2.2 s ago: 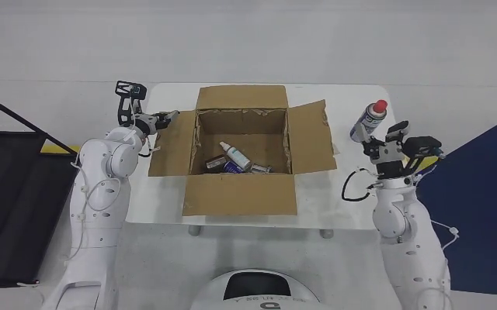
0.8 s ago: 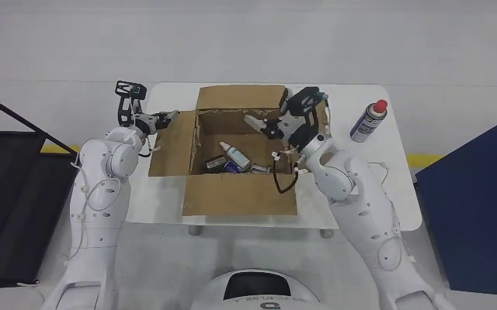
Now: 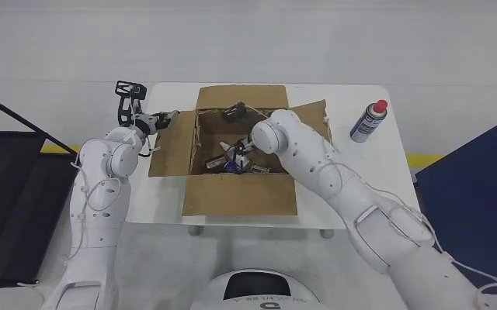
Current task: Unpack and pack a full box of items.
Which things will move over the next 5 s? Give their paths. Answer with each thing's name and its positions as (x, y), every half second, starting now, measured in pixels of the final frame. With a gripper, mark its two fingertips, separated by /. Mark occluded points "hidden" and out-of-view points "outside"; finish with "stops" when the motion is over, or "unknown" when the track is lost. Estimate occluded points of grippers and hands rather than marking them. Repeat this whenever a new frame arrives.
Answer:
open cardboard box: (241, 146) (241, 146) (241, 146) (241, 146) (238, 143) (234, 140) (234, 140) (234, 140) (234, 140) (234, 140) (231, 137)
white nozzle bottle: (236, 157) (236, 157) (237, 155) (230, 151) (209, 131) (215, 129) (235, 145) (235, 145) (235, 145) (235, 145) (227, 138)
silver metal cylinder: (261, 170) (261, 170) (260, 170) (260, 170) (259, 167) (257, 158) hidden hidden hidden hidden hidden
blue can: (235, 169) (235, 169) (234, 169) (234, 169) (233, 168) (229, 166) (229, 166) (229, 166) (229, 166) stops
robot's right gripper: (233, 151)/(254, 139) (230, 160)/(251, 146) (236, 157)/(244, 152) (230, 153)/(235, 150) (212, 134)/(216, 131) (219, 129)/(223, 125) (235, 123)/(235, 123) (223, 141)/(248, 130) (227, 148)/(249, 139) (231, 151)/(247, 144) (230, 143)/(236, 141)

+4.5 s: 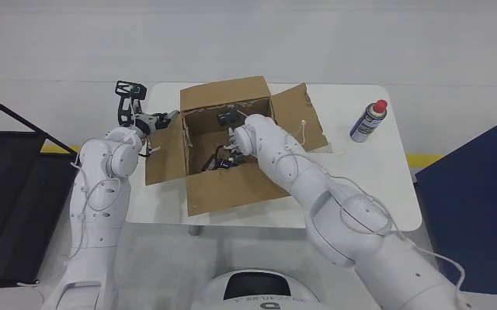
white nozzle bottle: (235, 145) (227, 138) (218, 133) (229, 134) (230, 136) (229, 138) (228, 139) (227, 140) (225, 139) (220, 134) (217, 131)
robot's right gripper: (231, 151)/(247, 144) (230, 143)/(236, 141) (216, 133)/(222, 130) (234, 134)/(234, 134) (227, 136)/(247, 126) (233, 143)/(251, 134) (230, 150)/(246, 141) (230, 150)/(245, 141) (232, 148)/(238, 144) (227, 138)/(233, 135) (221, 126)/(227, 122)

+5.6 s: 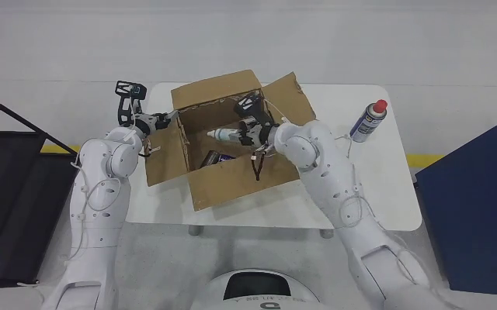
white nozzle bottle: (227, 135) (231, 126) (236, 129) (239, 133) (240, 136) (241, 139) (239, 140) (239, 143) (237, 142) (229, 133) (254, 116)
robot's right gripper: (233, 132)/(239, 127) (241, 120)/(248, 116) (244, 115)/(251, 113) (242, 124)/(250, 121) (243, 126)/(250, 123) (241, 128)/(248, 124) (236, 132)/(243, 128) (232, 141)/(248, 130) (239, 146)/(250, 138) (227, 134)/(239, 126) (246, 117)/(258, 111)

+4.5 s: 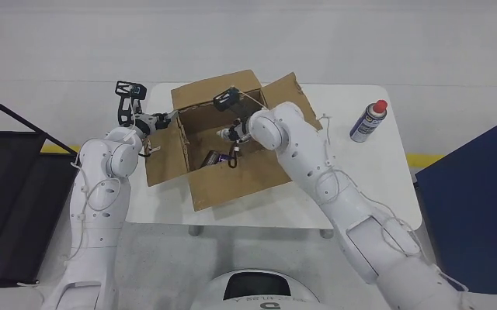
white nozzle bottle: (229, 133) (254, 116) (283, 116) (316, 127) (332, 138) (325, 145) (316, 146) stops
robot's left gripper: (139, 107)/(181, 114) (139, 107)/(181, 114) (139, 107)/(181, 114) (139, 107)/(181, 114) (139, 107)/(181, 114) (139, 107)/(181, 114) (139, 107)/(181, 114) (139, 107)/(181, 114) (139, 107)/(181, 114) (139, 107)/(181, 114) (127, 105)/(170, 108)
robot's right gripper: (227, 134)/(239, 126) (246, 117)/(258, 111) (306, 111)/(314, 109) (344, 125)/(348, 128) (332, 135)/(338, 141) (327, 139)/(334, 146) (321, 141)/(338, 156) (321, 125)/(342, 135) (305, 117)/(327, 121) (282, 126)/(299, 118) (268, 111)/(296, 115)

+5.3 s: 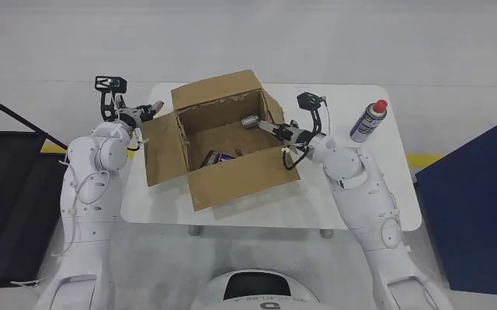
open cardboard box: (229, 136) (220, 141) stops
silver metal cylinder: (251, 122) (249, 134) (249, 138) (249, 137) (249, 137) (248, 136) hidden hidden hidden (225, 136) (228, 132)
blue can: (226, 160) (214, 164) stops
dark metallic cylinder: (210, 160) (199, 160) stops
robot's left gripper: (123, 102)/(165, 104) (123, 102)/(165, 104) (123, 102)/(165, 104) (127, 109)/(166, 111) (132, 118)/(164, 120) stops
robot's right gripper: (259, 123)/(286, 126) (246, 157)/(269, 151) (257, 152)/(275, 145) (223, 148)/(246, 132) (210, 129)/(248, 130) (222, 129)/(260, 130) (218, 134)/(256, 132) (227, 133)/(264, 132) (237, 135)/(253, 134) (209, 131)/(224, 129) (227, 135)/(241, 129)

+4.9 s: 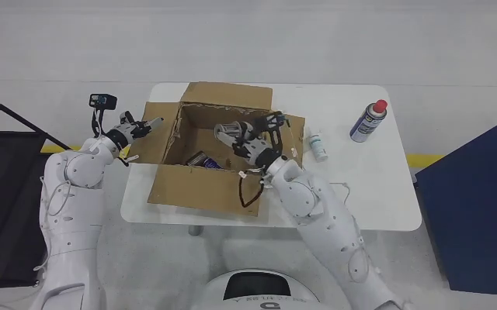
silver metal cylinder: (228, 131) (229, 138) (269, 139) (325, 131) (333, 133) (348, 148) (343, 152) (339, 154) (340, 150) (340, 143) (339, 138)
robot's right gripper: (222, 131)/(237, 126) (225, 141)/(237, 134) (254, 138)/(264, 132) (339, 127)/(340, 131) (333, 131)/(343, 135) (343, 144)/(359, 149) (338, 148)/(355, 152) (333, 150)/(350, 153) (326, 149)/(359, 155) (323, 148)/(363, 156) (333, 144)/(371, 155)

